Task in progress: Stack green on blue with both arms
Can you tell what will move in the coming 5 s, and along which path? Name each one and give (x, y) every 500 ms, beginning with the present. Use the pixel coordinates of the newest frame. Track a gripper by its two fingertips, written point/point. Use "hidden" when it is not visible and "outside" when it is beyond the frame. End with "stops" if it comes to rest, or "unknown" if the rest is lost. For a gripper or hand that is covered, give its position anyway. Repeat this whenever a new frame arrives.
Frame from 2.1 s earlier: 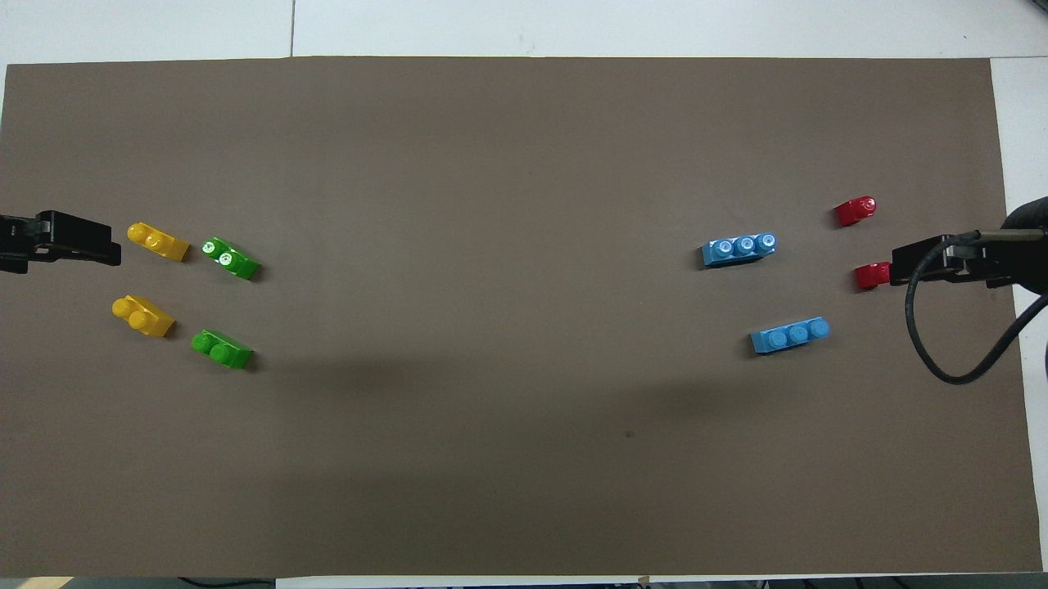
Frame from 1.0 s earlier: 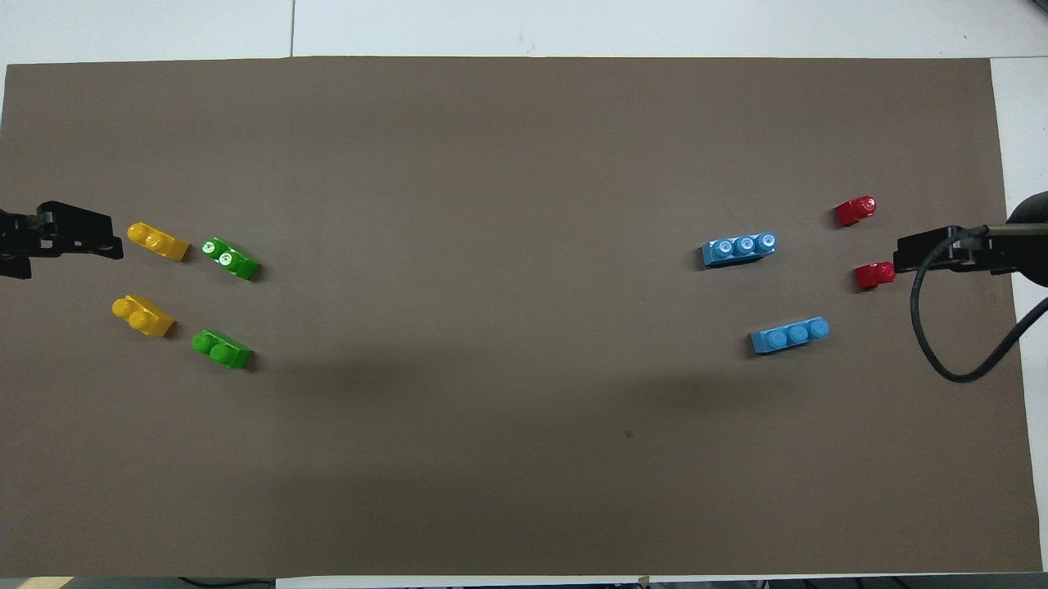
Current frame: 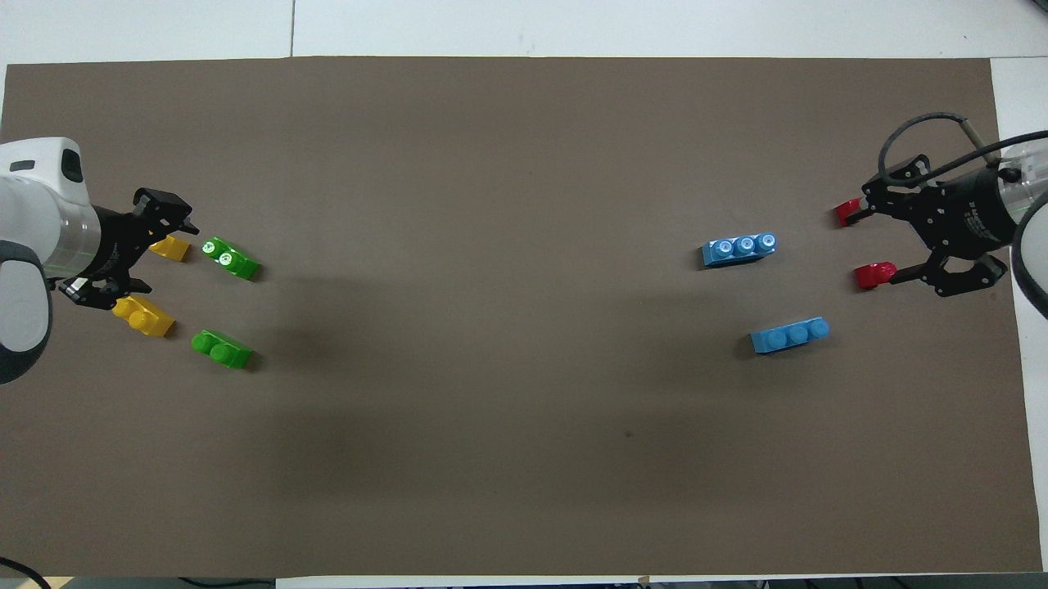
green brick: (231, 259) (231, 259) (231, 259) (231, 259) (231, 259) (231, 259) (232, 255) (242, 242) (286, 218) (360, 225) (412, 246)
long blue brick: (739, 250) (739, 250) (739, 250) (739, 250) (739, 250) (739, 250) (736, 246) (714, 226) (626, 197) (502, 232) (475, 272)
robot's left gripper: (188, 228)/(144, 282) (207, 214)/(176, 269) (226, 218)/(198, 269) (229, 224)/(203, 275) (228, 226)/(203, 277) (229, 230)/(207, 278) (225, 242)/(217, 261) (227, 226)/(218, 246) (283, 202)/(277, 226) (355, 216)/(352, 241) (395, 233)/(394, 258)
robot's right gripper: (890, 273)/(850, 217) (827, 240)/(807, 182) (786, 257)/(770, 205) (778, 268)/(764, 218) (767, 269)/(757, 219) (764, 269)/(756, 220) (754, 255)/(750, 229) (748, 230)/(744, 208) (636, 209)/(633, 186) (512, 247)/(512, 224) (494, 282)/(493, 260)

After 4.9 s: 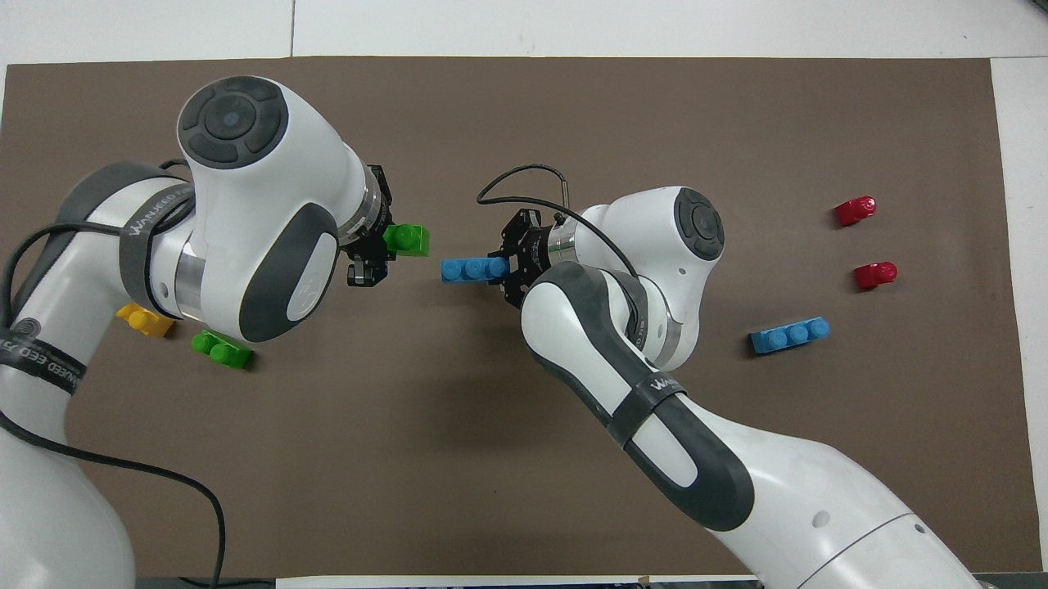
green brick: (403, 239) (441, 267) (447, 276) (447, 275) (453, 278) (462, 279) stops
robot's left gripper: (386, 228)/(384, 253) (429, 262)/(429, 286) (432, 263)/(433, 287) (429, 264)/(431, 287) (438, 267)/(439, 289) (447, 269)/(449, 291) (449, 270)/(450, 291) (435, 243)/(436, 300) (358, 208)/(349, 271) (292, 212)/(248, 262) (217, 221)/(149, 245)
robot's right gripper: (495, 279)/(494, 257) (497, 287)/(497, 266) (495, 292)/(494, 271) (495, 292)/(494, 271) (495, 292)/(494, 271) (495, 292)/(494, 271) (495, 292)/(494, 271) (502, 301)/(500, 264) (541, 259)/(543, 199) (674, 207)/(663, 139) (808, 195)/(763, 143)

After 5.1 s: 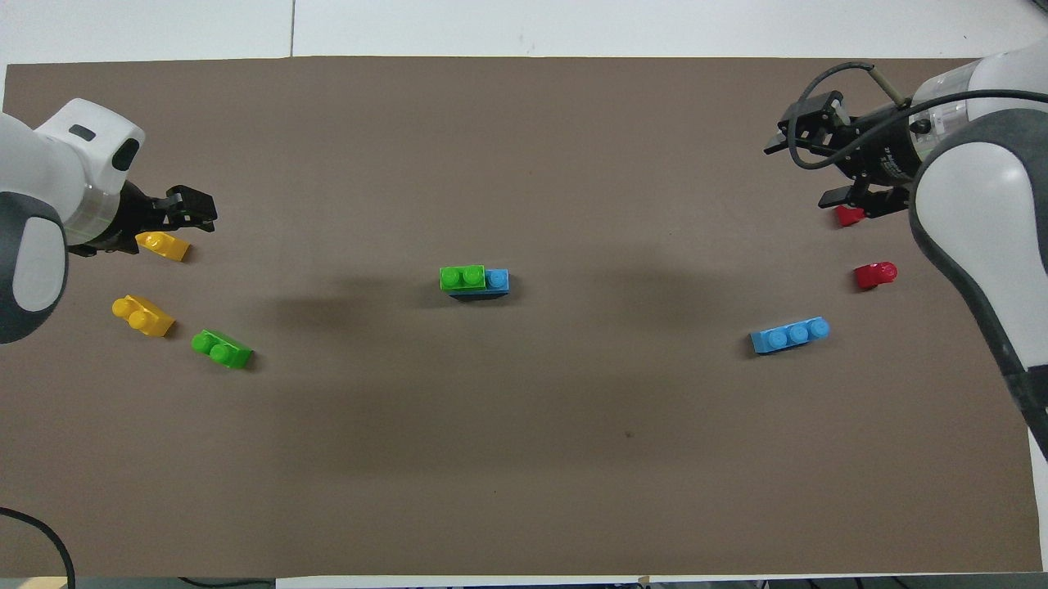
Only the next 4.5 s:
robot's left gripper: (203, 223)/(133, 243) (156, 232)/(72, 243) (146, 240)/(60, 246) (146, 239)/(60, 246) (137, 251)/(48, 261) (138, 263)/(51, 277) stops
robot's right gripper: (821, 197)/(771, 148) (887, 218)/(818, 185) (921, 227)/(849, 199) (918, 230)/(846, 201) (946, 229)/(867, 210) (976, 238)/(894, 220) (977, 241)/(894, 224) (986, 241)/(902, 226) stops

